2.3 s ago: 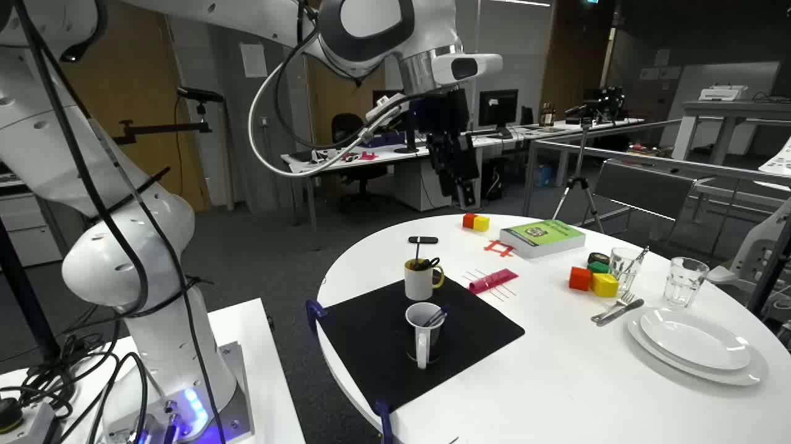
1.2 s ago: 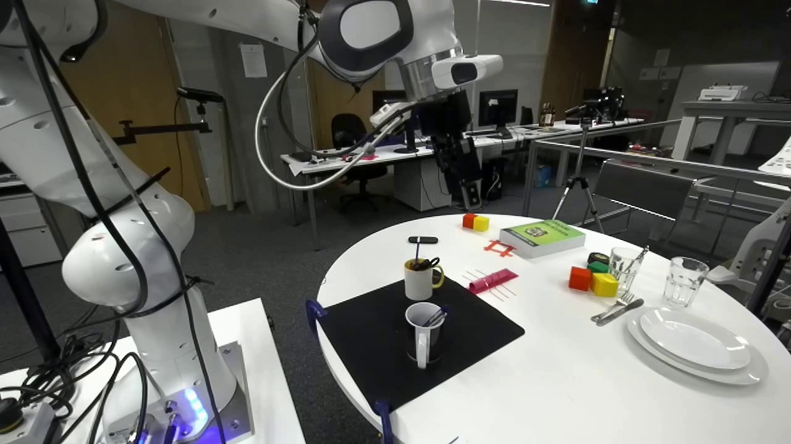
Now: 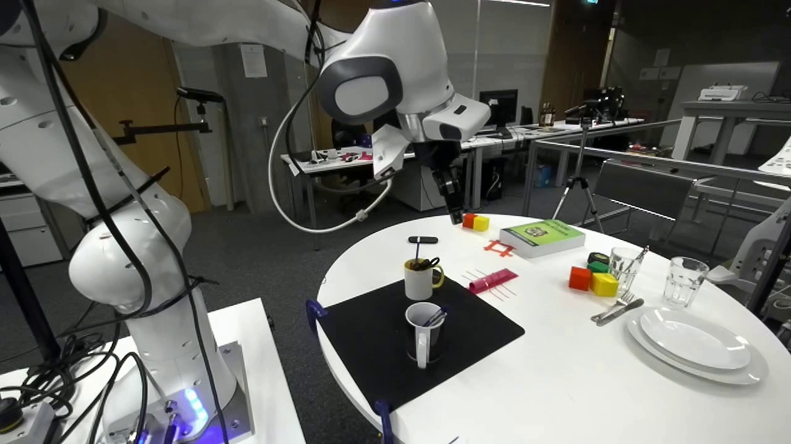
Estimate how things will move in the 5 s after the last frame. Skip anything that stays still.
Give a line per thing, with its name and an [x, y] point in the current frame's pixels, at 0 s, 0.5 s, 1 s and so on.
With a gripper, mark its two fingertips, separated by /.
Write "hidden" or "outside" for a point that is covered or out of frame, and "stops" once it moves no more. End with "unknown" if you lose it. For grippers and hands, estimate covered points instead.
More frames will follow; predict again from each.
gripper: [460, 223]/[449, 196] [441, 261]/[432, 232] [441, 264]/[435, 236] [430, 291]/[428, 264] [433, 305]/[431, 278] [440, 307]/[436, 281] [444, 300]/[439, 275] [445, 301]/[438, 275] [444, 306]/[437, 281] stops

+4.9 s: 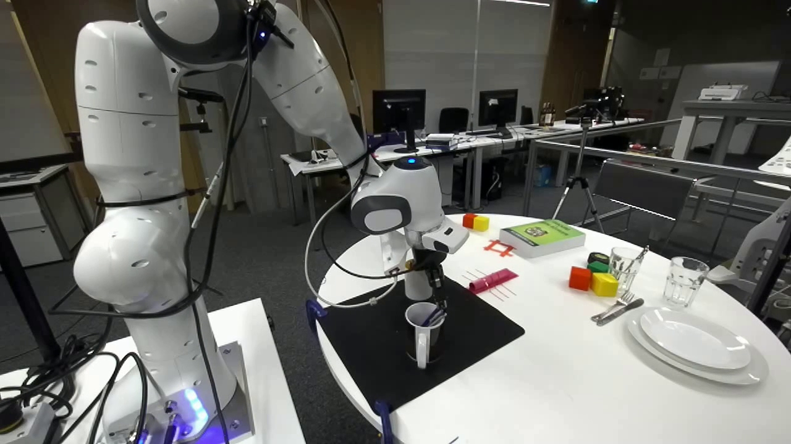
blue pen: [425, 324] [425, 324] [424, 323] [424, 323] [420, 322] [421, 323] [421, 323] [420, 321] [420, 321] [424, 312] [426, 288]
gripper: [443, 306]/[434, 281] [442, 308]/[436, 290] [443, 301]/[442, 298] [453, 313]/[452, 310] [454, 326]/[444, 312] [451, 321]/[437, 301] [444, 314]/[430, 296] [438, 308]/[433, 301] [436, 306]/[435, 303] [440, 297]/[438, 294] [445, 265]/[443, 263]

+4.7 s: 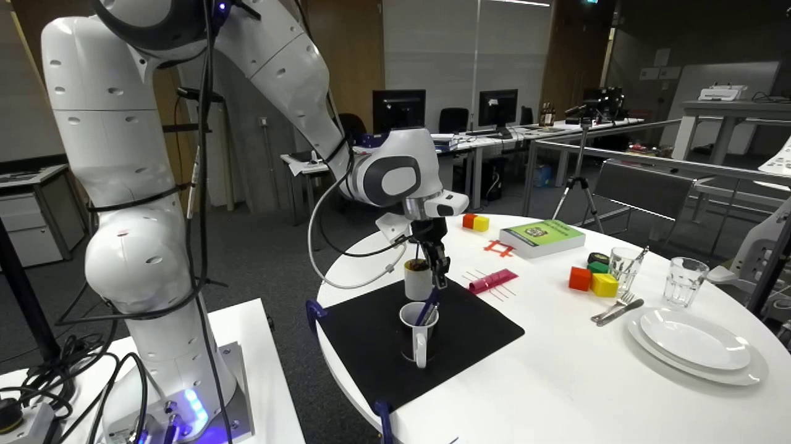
blue pen: [426, 308] [425, 278] [424, 248] [418, 240] [409, 239] [409, 240] [409, 241] [412, 235] [420, 235] [421, 246] [419, 257]
gripper: [443, 286]/[441, 284] [446, 254]/[444, 252] [437, 229]/[435, 228] [431, 218]/[429, 216] [422, 219]/[420, 217] [422, 219]/[420, 217] [422, 220]/[420, 218] [423, 216]/[421, 214] [429, 216]/[426, 214] [430, 226]/[428, 224] [428, 239]/[425, 237]

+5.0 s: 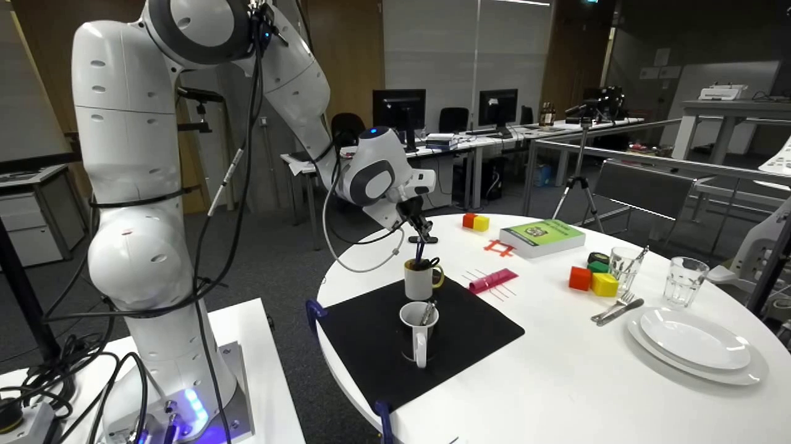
gripper: [428, 239]/[425, 237] [425, 249]/[419, 245] [436, 236]/[420, 226] [454, 222]/[435, 210] [468, 227]/[446, 216] [470, 246]/[442, 238] [457, 270]/[426, 260] [452, 270]/[422, 260] [439, 276]/[410, 266] [429, 290]/[401, 279] [429, 294]/[401, 283]

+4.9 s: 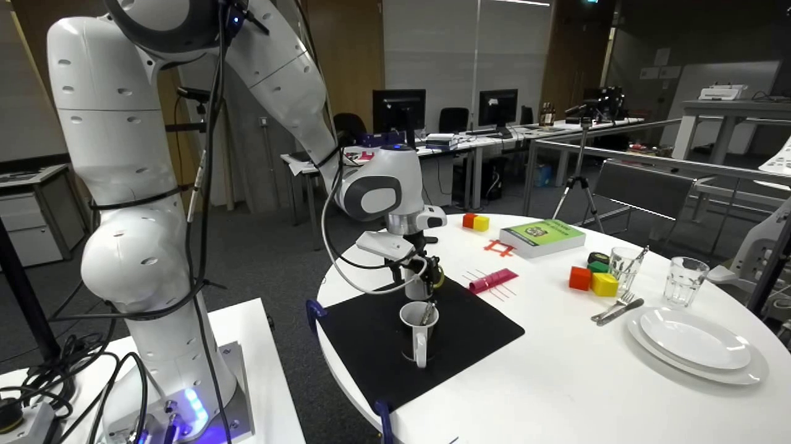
dark mug with white handle: [419, 333] [419, 333] [419, 333] [419, 333] [419, 333] [419, 333] [421, 332] [424, 332] [427, 331] [434, 329] [436, 328]
gripper: [429, 294]/[400, 283] [434, 294]/[405, 285] [437, 297]/[407, 289] [437, 297]/[407, 290] [434, 300]/[404, 292] [426, 308]/[398, 299] [419, 309]/[407, 305] [418, 308]/[412, 306] [419, 308]/[413, 306] [424, 303]/[419, 302] [428, 299]/[424, 298]

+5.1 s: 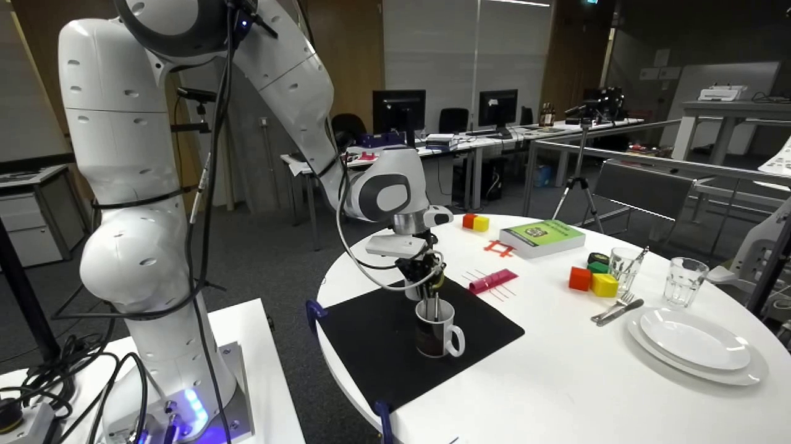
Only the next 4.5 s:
slim grey pen: [426, 306] [440, 279] [434, 251] [422, 232] [413, 227] [414, 231] [412, 240] [411, 250] [415, 259] [417, 265]
gripper: [429, 297]/[425, 297] [443, 267]/[439, 267] [440, 228]/[436, 228] [420, 216]/[416, 215] [416, 213]/[412, 212] [415, 219]/[412, 219] [415, 227]/[411, 226] [413, 238]/[409, 237] [415, 243]/[412, 242] [420, 250]/[416, 250]

